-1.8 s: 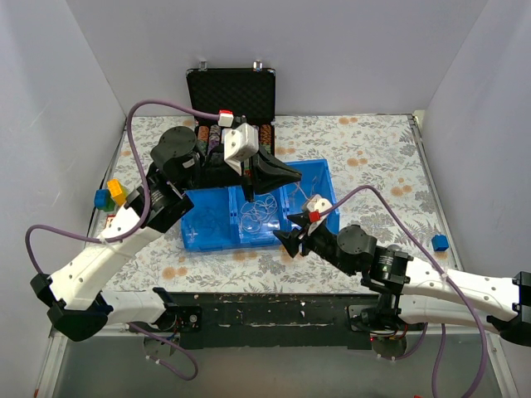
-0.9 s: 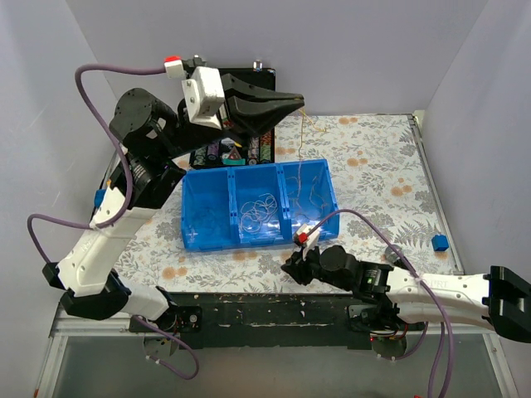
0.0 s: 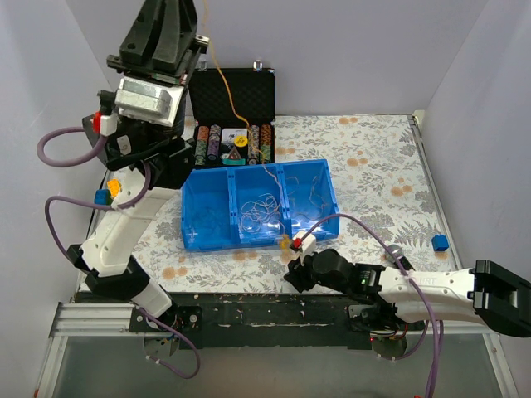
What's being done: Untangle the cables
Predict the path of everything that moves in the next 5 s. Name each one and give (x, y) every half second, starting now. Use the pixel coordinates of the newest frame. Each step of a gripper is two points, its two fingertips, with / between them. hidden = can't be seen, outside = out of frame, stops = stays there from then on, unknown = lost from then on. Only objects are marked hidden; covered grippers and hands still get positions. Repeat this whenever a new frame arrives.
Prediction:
long thin orange cable: (241, 121) hidden (222, 130) (236, 134) (270, 136) (292, 135) (301, 143) (310, 159) (312, 178) (312, 190) (313, 194)
small tangled orange cable: (285, 242) hidden (153, 219) hidden hidden hidden hidden hidden hidden hidden hidden
robot's left gripper: outside outside outside (228, 39)/(231, 42) (292, 60)/(294, 62) (305, 48)/(308, 50) (321, 70)/(324, 72) (334, 80)/(336, 81) (326, 100)/(328, 101) (306, 142)/(308, 143) (306, 166)/(307, 168)
robot's right gripper: (284, 276)/(292, 267) (287, 278)/(296, 267) (258, 244)/(273, 220) (253, 245)/(266, 219) (299, 227)/(315, 210) (302, 229)/(320, 214) (305, 229)/(323, 215) (311, 227)/(329, 215) (320, 224)/(338, 214) (327, 220)/(345, 212) (329, 221)/(347, 214)

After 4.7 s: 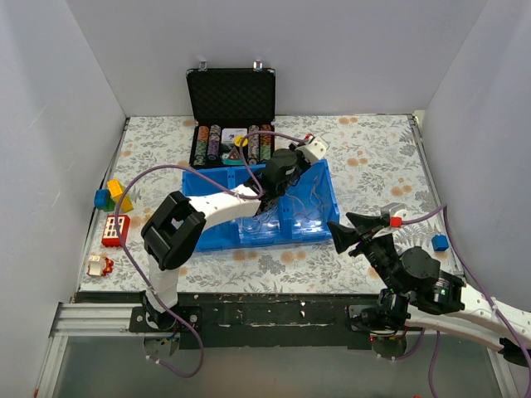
robot's left gripper: (302, 150)/(303, 151) (307, 177)/(308, 179) (317, 168)/(320, 171) (305, 152)/(322, 176) (169, 117)/(203, 130) (143, 203)/(157, 206) (153, 211)/(169, 215) (163, 215)/(166, 216) (161, 198)/(162, 198) (153, 209)/(171, 217) (157, 218)/(166, 222)
robot's right gripper: (328, 221)/(346, 213) (328, 221)/(346, 214) (327, 221)/(346, 214) (324, 222)/(345, 214) (307, 227)/(327, 218) (298, 227)/(317, 217) (298, 226)/(317, 216) (300, 225)/(318, 216) (301, 224)/(318, 216) stops

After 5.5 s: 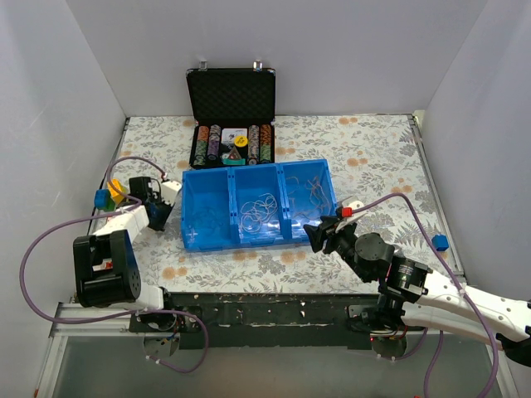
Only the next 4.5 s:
small tangled orange cable: hidden hidden (201, 176) (226, 194) (246, 206) (248, 201) (265, 189) (294, 188) (305, 208) (304, 219)
robot's left gripper: (160, 224)/(162, 224) (161, 193)/(163, 194) (198, 180)/(199, 182) (241, 212)/(241, 214) (246, 217)/(246, 219) (248, 213)/(248, 216) (249, 198)/(248, 213) (229, 159)/(247, 194) (204, 157)/(231, 173) (183, 166)/(213, 168)
robot's right gripper: (305, 224)/(321, 216) (305, 227)/(321, 219) (303, 228)/(320, 218) (283, 221)/(302, 203) (251, 211)/(265, 187) (241, 205)/(248, 191) (271, 172)/(271, 172) (300, 174)/(300, 174) (303, 189)/(320, 185) (310, 192)/(334, 186)

